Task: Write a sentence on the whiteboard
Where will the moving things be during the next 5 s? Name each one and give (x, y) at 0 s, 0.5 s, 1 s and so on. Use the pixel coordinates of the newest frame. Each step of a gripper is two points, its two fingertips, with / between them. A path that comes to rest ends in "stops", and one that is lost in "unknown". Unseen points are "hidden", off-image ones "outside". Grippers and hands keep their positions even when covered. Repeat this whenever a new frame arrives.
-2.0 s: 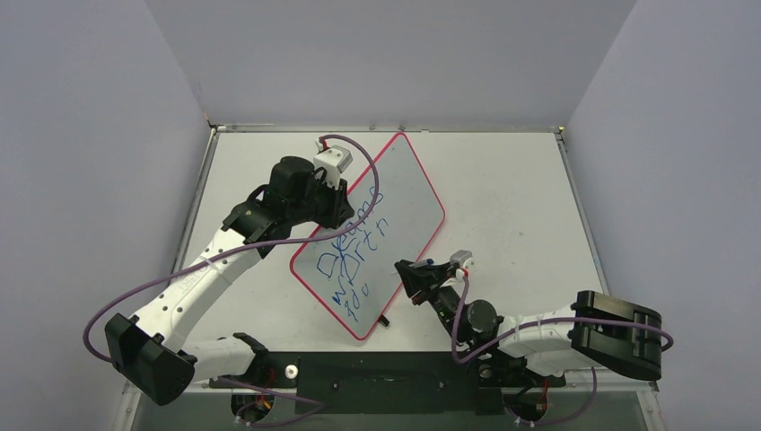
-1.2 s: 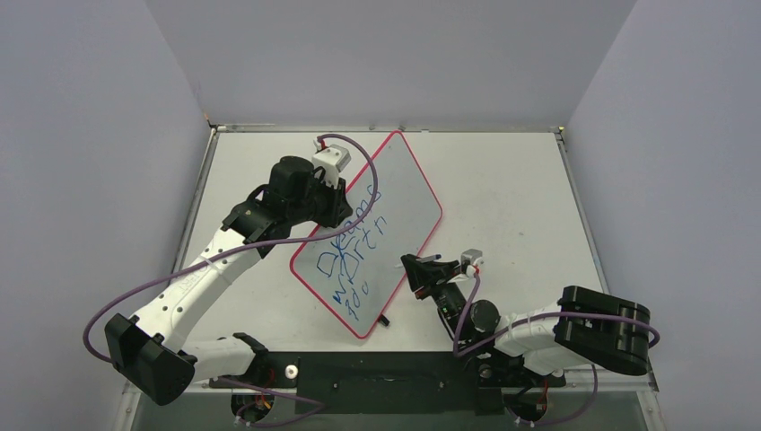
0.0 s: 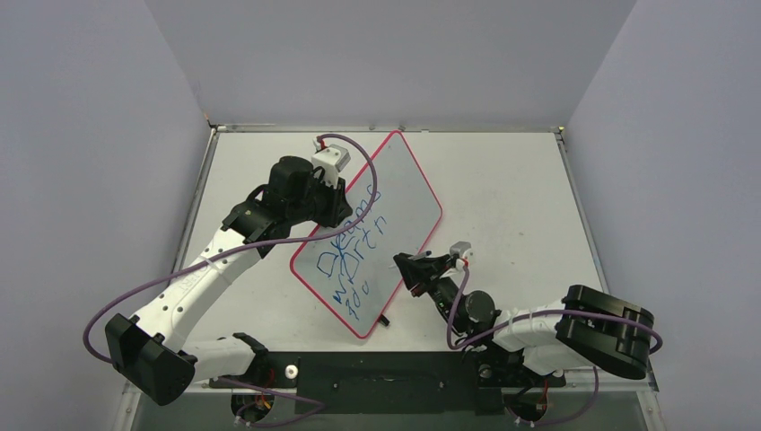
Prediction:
blue marker pen: (411, 258) (405, 257) (401, 256) (397, 256) (395, 256) (392, 255) (388, 258) (381, 265) (389, 263) (393, 260) (390, 270)
robot's right gripper: (396, 254)/(399, 253) (390, 254)/(393, 252) (385, 252)/(388, 250) (384, 253)/(387, 251) (381, 253)/(384, 252) (380, 253)/(383, 251) (373, 255)/(377, 253) (366, 264)/(369, 262) (377, 259)/(380, 257) (381, 255)/(384, 253) (375, 268)/(378, 267)

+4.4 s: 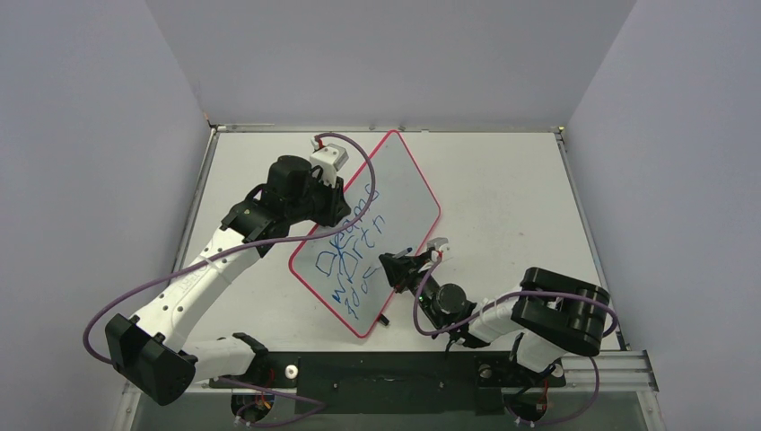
blue marker pen: (394, 258) (390, 269) (392, 267) (400, 258) (400, 251) (398, 252) (395, 253) (397, 253) (401, 249) (398, 240) (402, 246)
robot's right gripper: (381, 254)/(384, 253) (376, 267)/(379, 265) (376, 268)/(379, 267) (387, 255)/(390, 253) (388, 248)/(391, 246) (386, 250)/(389, 248) (384, 251)/(387, 250) (386, 249)/(389, 248) (390, 246)/(393, 245) (384, 235)/(388, 234) (392, 245)/(395, 244)

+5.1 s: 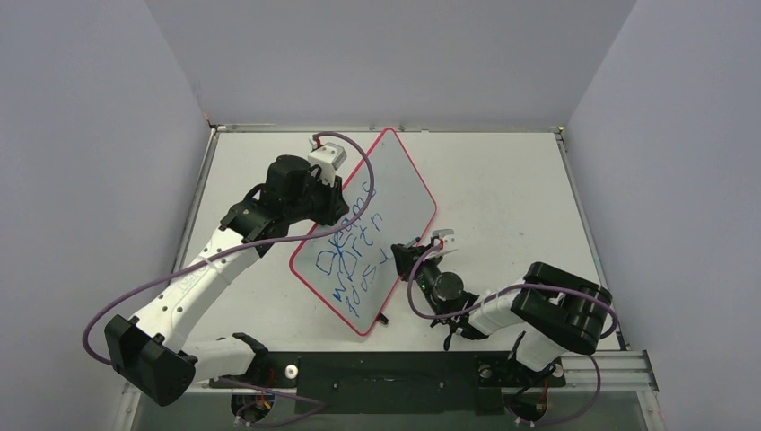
blue marker pen: (404, 249) (403, 246) (400, 239) (405, 242) (405, 241) (396, 231) (398, 230) (402, 231) stops
robot's right gripper: (393, 245)/(396, 244) (396, 238)/(399, 237) (389, 234)/(393, 233) (394, 237)/(398, 237) (395, 237)/(399, 236) (381, 227)/(384, 226) (385, 225)/(388, 224) (390, 225)/(394, 224) (393, 224)/(397, 223) (394, 223)/(398, 223) (399, 227)/(402, 227)

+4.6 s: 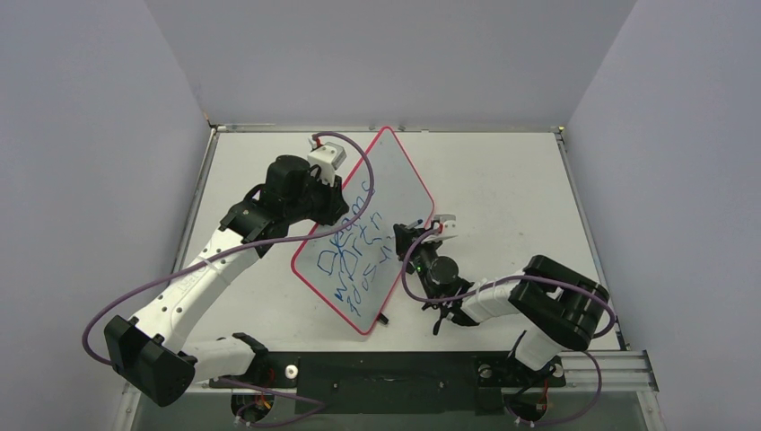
blue marker pen: (407, 230) (407, 229) (405, 226) (406, 218) (411, 220) (416, 221) (421, 210) (425, 200) (418, 201) (412, 203) (409, 209)
robot's right gripper: (395, 225)/(399, 225) (399, 227)/(402, 227) (393, 219)/(397, 219) (395, 211)/(399, 211) (399, 212)/(403, 212) (404, 222)/(408, 222) (412, 208)/(416, 208) (416, 195)/(420, 195) (409, 196)/(412, 196) (401, 199)/(405, 199) (397, 204)/(401, 205)

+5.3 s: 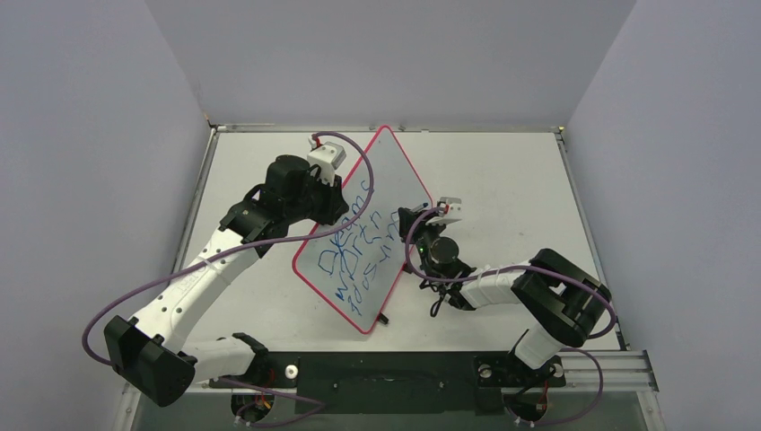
red-framed whiteboard: (365, 231) (365, 231) (365, 231) (364, 231) (363, 230) (364, 230) (364, 231) (359, 238) (354, 240) (354, 238) (352, 244)
blue marker pen: (411, 213) (415, 208) (414, 203) (418, 209) (419, 219) (414, 221) (432, 214) (447, 220) (447, 227) (441, 232) (440, 232)
robot's left gripper: (340, 203)/(347, 206) (341, 203)/(347, 205) (341, 203)/(347, 205) (341, 203)/(347, 206) (340, 203)/(346, 206) (340, 202)/(346, 205) (342, 203)/(348, 206) (337, 209)/(343, 212) (329, 216)/(335, 217) (313, 218)/(328, 220) (307, 226)/(323, 227)
robot's right gripper: (400, 208)/(404, 209) (406, 203)/(409, 203) (403, 195)/(407, 195) (409, 207)/(413, 208) (410, 215)/(414, 215) (403, 216)/(406, 216) (418, 207)/(422, 207) (435, 213)/(439, 213) (438, 220)/(442, 220) (431, 226)/(435, 226) (430, 225)/(434, 226)

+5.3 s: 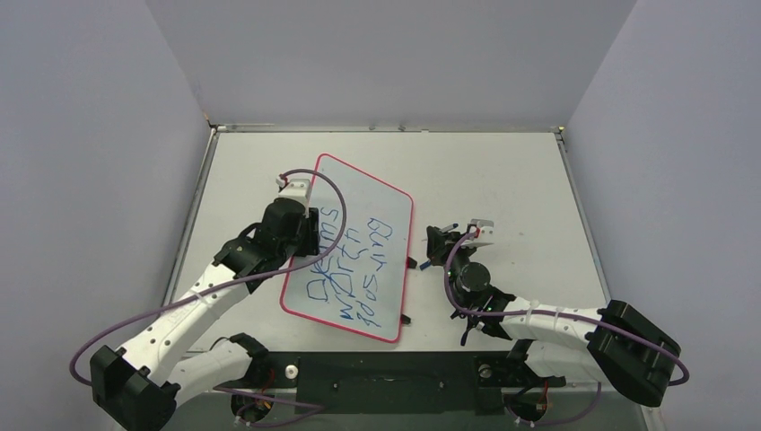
blue marker pen: (440, 232) (440, 232) (441, 232) (478, 224) (515, 216) (546, 209) (540, 208) (533, 206) (539, 195) (491, 201) (458, 206)
blue marker cap: (426, 264) (426, 264) (426, 264) hidden hidden hidden hidden hidden hidden hidden (407, 245)
robot's left gripper: (300, 235)/(317, 237) (290, 239)/(313, 242) (281, 225)/(309, 230) (316, 197)/(345, 208) (407, 225)/(422, 241) (422, 257)/(434, 273) (426, 257)/(436, 273) (426, 260)/(428, 263) (447, 264)/(449, 266) (425, 245)/(426, 248) (398, 242)/(399, 245)
robot's right gripper: (430, 226)/(434, 227) (430, 226)/(434, 227) (432, 226)/(436, 227) (464, 212)/(468, 213) (515, 205)/(518, 207) (533, 201)/(536, 203) (523, 199)/(526, 201) (521, 199)/(524, 201) (532, 185)/(535, 187) (483, 180)/(486, 180) (429, 211)/(430, 209)

